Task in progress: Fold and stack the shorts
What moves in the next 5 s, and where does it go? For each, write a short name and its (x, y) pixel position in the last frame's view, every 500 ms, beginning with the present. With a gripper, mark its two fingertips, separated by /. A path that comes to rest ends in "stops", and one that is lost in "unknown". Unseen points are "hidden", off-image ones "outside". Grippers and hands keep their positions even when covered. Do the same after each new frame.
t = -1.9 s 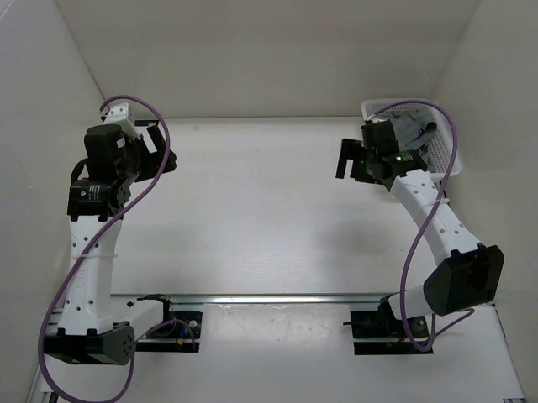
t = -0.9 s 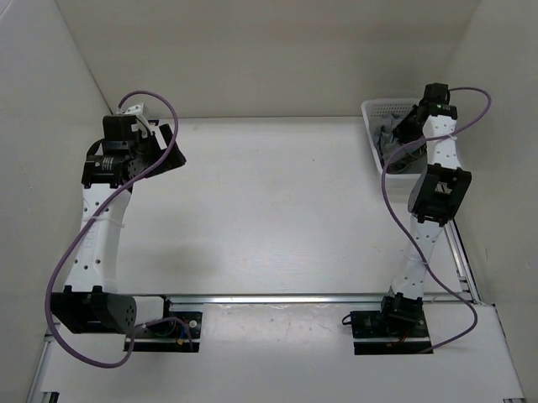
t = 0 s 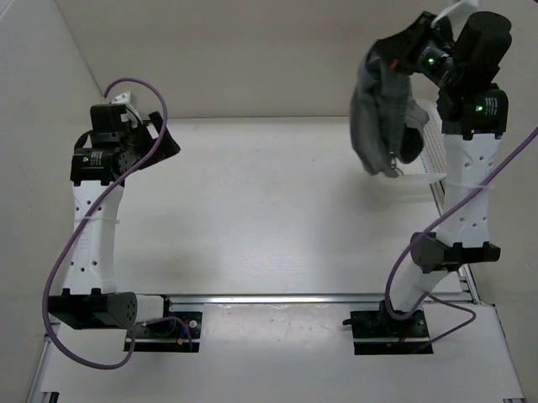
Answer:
grey shorts: (385, 113) (267, 206) (233, 233) (233, 233) (233, 233) (233, 233) (238, 233) (250, 214) (266, 170) (274, 150) (283, 207)
robot's left gripper: (149, 159)/(177, 147) (147, 158)/(174, 146) (188, 247)/(206, 235) (194, 286)/(214, 265) (201, 280)/(201, 280) (191, 277)/(212, 258) (195, 292)/(216, 274) (213, 261)/(213, 261) (193, 140)/(193, 140) (177, 147)/(179, 146) (187, 222)/(190, 221)
robot's right gripper: (378, 42)/(378, 42) (306, 139)/(317, 138) (329, 190)/(332, 191) (286, 209)/(303, 214) (291, 208)/(312, 213) (295, 207)/(295, 207) (299, 210)/(299, 210) (310, 207)/(310, 207) (327, 140)/(327, 140) (352, 140)/(352, 140) (352, 223)/(359, 225)

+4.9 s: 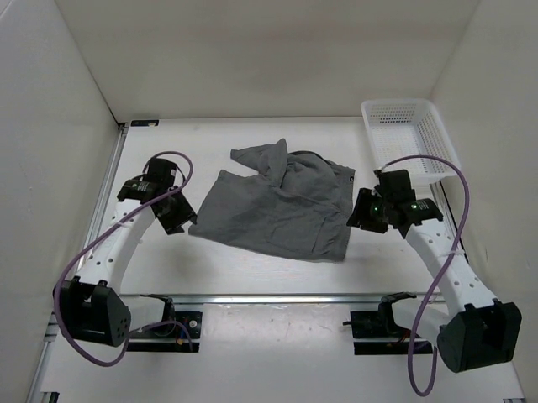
grey shorts: (283, 207) (283, 207) (284, 207) (282, 166) (272, 145) (266, 181) (271, 196) (274, 205) (274, 205) (265, 208) (259, 210)
robot's left gripper: (184, 229)/(195, 222) (188, 236)/(210, 222) (204, 231)/(205, 230) (199, 188)/(199, 188) (176, 134)/(176, 134) (169, 213)/(186, 196) (216, 164)/(229, 158) (249, 161)/(268, 155) (264, 159)/(264, 159) (219, 159)/(219, 159) (206, 175)/(213, 170)
robot's right gripper: (349, 222)/(361, 226) (334, 247)/(348, 263) (332, 246)/(338, 263) (341, 190)/(341, 190) (350, 132)/(350, 132) (346, 215)/(366, 223) (346, 181)/(353, 184) (328, 165)/(345, 173) (331, 174)/(331, 174) (330, 182)/(330, 182) (331, 188)/(332, 188)

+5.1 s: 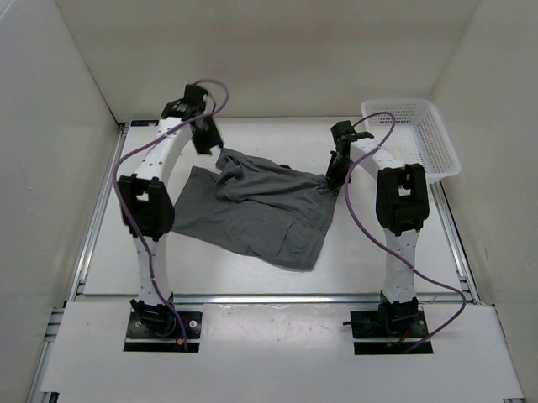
grey shorts: (259, 210) (259, 210) (256, 207) (256, 207) (256, 207) (256, 207) (258, 199) (254, 182) (252, 197) stops
robot's left gripper: (213, 153)/(223, 149) (236, 174)/(240, 173) (174, 151)/(188, 141) (165, 195)/(185, 181) (169, 254)/(185, 237) (177, 227)/(177, 227) (176, 214)/(176, 214) (171, 192)/(171, 192) (184, 213)/(184, 213) (184, 210)/(184, 210) (185, 205)/(185, 205)
robot's right gripper: (331, 188)/(332, 188) (331, 188)/(331, 188) (331, 188)/(331, 188) (325, 182)/(347, 188) (286, 255)/(309, 249) (292, 253)/(311, 249) (305, 251)/(305, 251) (309, 214)/(309, 214) (304, 244)/(309, 242) (308, 237)/(325, 232) (301, 253)/(307, 249)

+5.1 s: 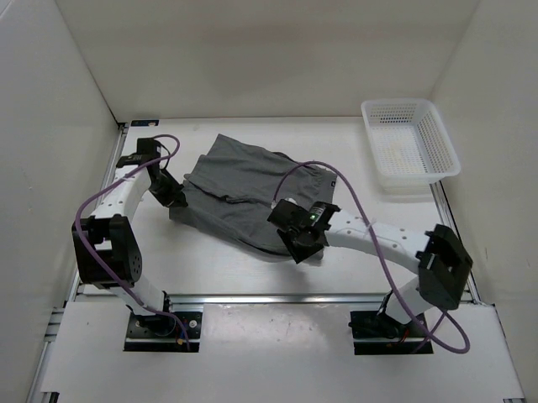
grey shorts: (251, 199) (251, 196) (251, 192) (251, 191) (252, 187) (252, 186) (252, 186) (252, 186) (252, 185) (248, 162) (277, 172)
robot's left gripper: (185, 204)/(185, 204) (184, 204)/(184, 204) (183, 204)/(183, 204) (182, 205)/(182, 205) (182, 205)/(182, 205) (181, 206)/(181, 206) (183, 206)/(183, 206) (183, 206)/(183, 206) (183, 205)/(183, 205) (183, 143)/(183, 143) (188, 187)/(188, 187)
robot's right gripper: (299, 257)/(308, 251) (296, 260)/(306, 253) (303, 246)/(311, 242) (302, 244)/(312, 238) (309, 234)/(309, 234) (316, 224)/(324, 225) (315, 231)/(325, 246) (311, 225)/(317, 235) (311, 228)/(313, 231) (333, 138)/(333, 138) (345, 193)/(345, 193)

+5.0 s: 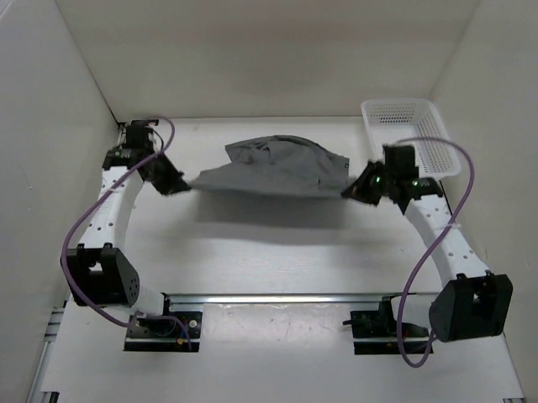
grey shorts: (277, 170) (278, 218) (278, 218) (277, 218) (263, 212) (256, 210) (256, 210) (251, 208) (247, 207) (249, 208) (257, 212)
robot's left gripper: (188, 188)/(188, 188) (180, 193)/(192, 183) (220, 171)/(233, 165) (234, 176)/(234, 176) (188, 151)/(207, 140) (190, 164)/(192, 163) (193, 188)/(206, 183) (181, 180)/(184, 179) (167, 195)/(180, 188) (193, 247)/(193, 247) (196, 210)/(203, 207)
robot's right gripper: (345, 193)/(345, 193) (350, 215)/(366, 223) (340, 200)/(354, 206) (333, 198)/(353, 206) (322, 195)/(343, 201) (317, 205)/(319, 206) (315, 205)/(322, 206) (316, 203)/(328, 205) (315, 208)/(315, 208) (313, 233)/(313, 233) (315, 221)/(330, 222)

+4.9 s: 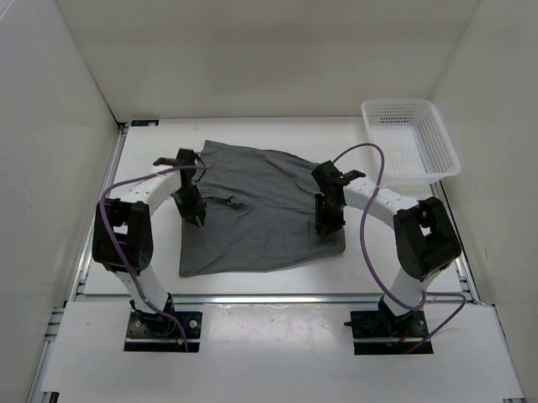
grey shorts: (256, 212) (261, 212) (261, 213) (256, 227) (256, 227) (256, 227) (256, 227) (256, 225) (255, 225) (253, 216) (256, 193)
robot's left gripper: (199, 225)/(202, 223) (206, 157)/(219, 151) (209, 184)/(220, 179) (193, 175)/(210, 167) (195, 162)/(214, 154) (207, 157)/(211, 156) (204, 150)/(204, 150) (202, 147)/(202, 147) (198, 147)/(198, 147) (195, 135)/(195, 135) (190, 125)/(190, 125)
robot's right gripper: (319, 231)/(327, 232) (326, 161)/(328, 162) (322, 180)/(323, 180) (318, 184)/(329, 186) (315, 164)/(331, 167) (323, 165)/(342, 168) (329, 166)/(346, 166) (311, 172)/(328, 167) (314, 180)/(321, 178) (316, 168)/(316, 168) (317, 146)/(317, 146)

